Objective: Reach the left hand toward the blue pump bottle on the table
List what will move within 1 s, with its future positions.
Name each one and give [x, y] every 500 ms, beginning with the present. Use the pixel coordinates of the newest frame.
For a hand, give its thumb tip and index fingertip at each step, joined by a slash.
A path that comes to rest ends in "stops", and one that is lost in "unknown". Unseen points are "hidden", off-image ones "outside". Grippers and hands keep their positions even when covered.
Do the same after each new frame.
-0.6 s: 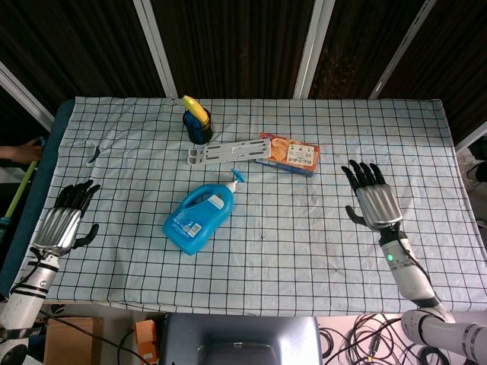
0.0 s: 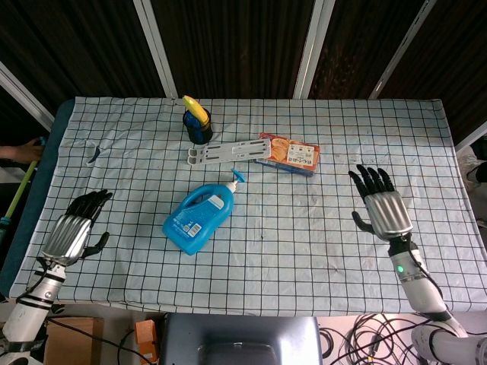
left robot hand: [107, 233]/[111, 195] [151, 249]/[163, 219] [167, 252]/[180, 223]
right robot hand: [355, 213]/[350, 173] [390, 229]/[390, 187] [390, 227]/[390, 186]

